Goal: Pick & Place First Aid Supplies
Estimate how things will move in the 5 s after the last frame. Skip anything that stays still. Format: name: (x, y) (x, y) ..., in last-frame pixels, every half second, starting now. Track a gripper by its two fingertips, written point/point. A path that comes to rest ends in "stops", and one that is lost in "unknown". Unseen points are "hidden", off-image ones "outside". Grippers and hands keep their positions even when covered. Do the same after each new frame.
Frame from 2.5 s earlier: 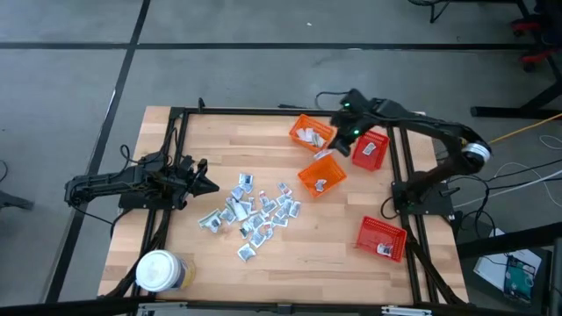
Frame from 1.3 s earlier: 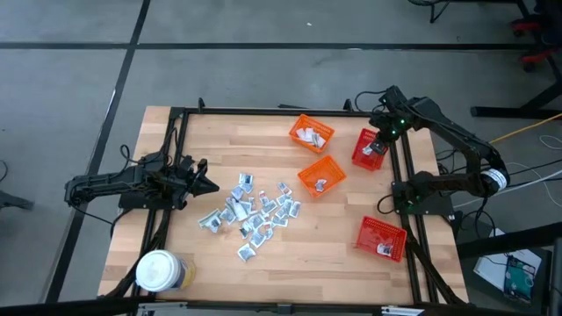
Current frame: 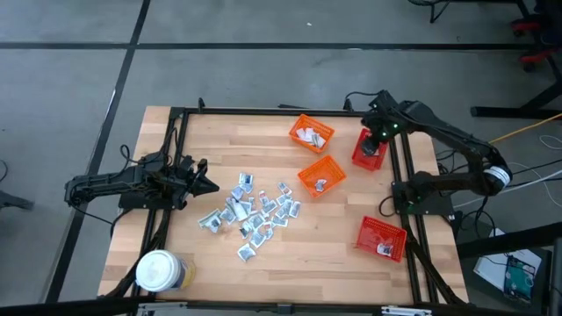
white first aid packet: (284, 189) (284, 189) (284, 189) (284, 189) (284, 189) (284, 189) (284, 189) (284, 190) (278, 182) (279, 170) (286, 156)
robot's right gripper: (362, 146)/(367, 141) (334, 155)/(337, 148) (312, 171)/(312, 163) (298, 192)/(296, 183) (282, 192)/(278, 184) (282, 186)/(278, 178) (282, 187)/(278, 181) (281, 187)/(281, 186) (274, 177)/(274, 177) (266, 159)/(266, 158) (286, 150)/(286, 150)

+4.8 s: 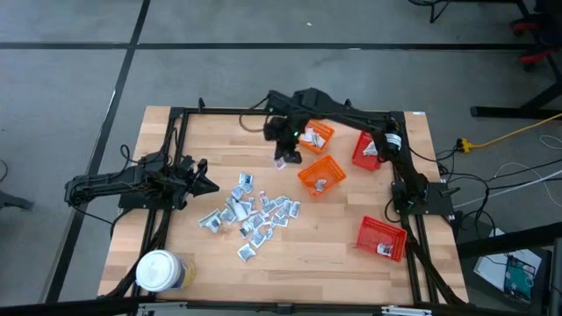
white first aid packet: (280, 163) (295, 145) (310, 127) (343, 141) (365, 150) (367, 149) (365, 147) hidden hidden hidden hidden
robot's right gripper: (276, 157)/(276, 157) (296, 136)/(296, 135) (311, 123)/(311, 123) (345, 130)/(345, 130) (373, 137)/(373, 137) (375, 147)/(375, 146) (372, 145)/(378, 137) (353, 161)/(360, 152) (335, 163)/(340, 151) (306, 162)/(305, 143) (281, 186)/(278, 169)

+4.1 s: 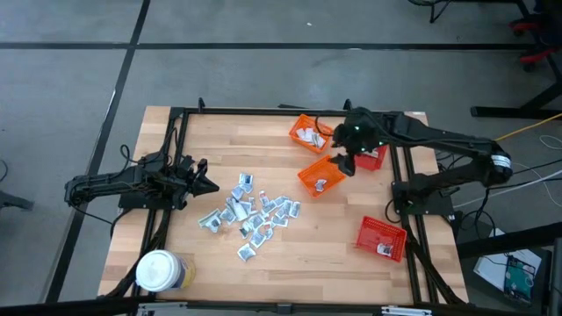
robot's right gripper: (329, 160)/(332, 147) (301, 164)/(299, 145) (279, 194)/(275, 177) (270, 214)/(265, 199) (266, 212)/(262, 198) (260, 208)/(258, 197) (264, 200)/(263, 189) (265, 195)/(265, 191) (268, 196)/(268, 196) (276, 189)/(276, 189) (301, 166)/(301, 166)

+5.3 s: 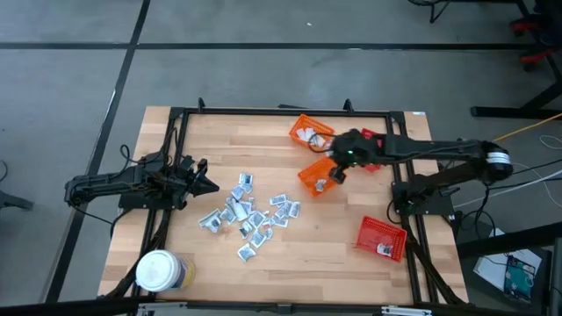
robot's right gripper: (329, 156)/(329, 156) (356, 150)/(357, 150) (369, 150)/(369, 149) (368, 152)/(374, 149) (357, 145)/(364, 141) (324, 135)/(328, 129) (306, 166)/(305, 156) (300, 199)/(296, 188) (298, 220)/(293, 210) (295, 224)/(290, 214) (278, 222)/(274, 212)

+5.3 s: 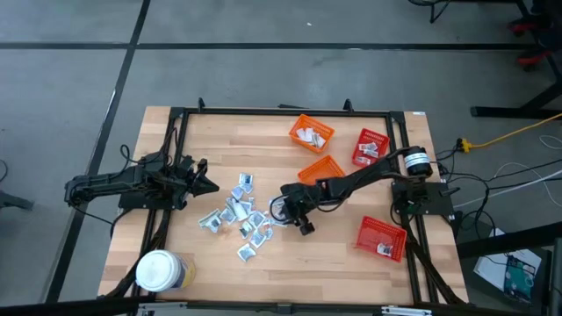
white first aid packet: (280, 221) (279, 219) (276, 217) (272, 211) (268, 197) (286, 163) (324, 140) (353, 134) (363, 151) (363, 154) (364, 157)
robot's right gripper: (282, 224)/(278, 214) (282, 219)/(280, 215) (279, 218)/(279, 217) (273, 212)/(273, 212) (273, 196)/(273, 196) (291, 164)/(291, 164) (325, 134)/(325, 134) (358, 139)/(358, 139) (374, 150)/(374, 149) (375, 151)/(381, 147) (347, 145)/(355, 139)

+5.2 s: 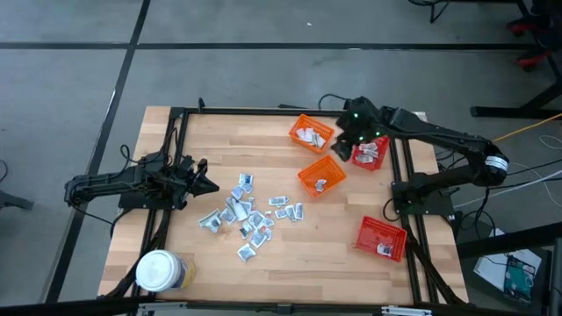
white first aid packet: (291, 212) (291, 212) (291, 212) hidden hidden hidden hidden (264, 212) (245, 195) (239, 202) (239, 211)
white first aid packet: (281, 213) (281, 213) (281, 213) (281, 213) hidden hidden hidden hidden (243, 189) (248, 192) (252, 195)
robot's right gripper: (331, 146)/(337, 138) (312, 184)/(308, 170) (311, 221)/(304, 209) (289, 223)/(284, 211) (282, 224)/(278, 212) (277, 217)/(275, 209) (280, 217)/(279, 211) (272, 219)/(272, 218) (245, 207)/(245, 207) (220, 160)/(220, 160) (222, 110)/(222, 110)

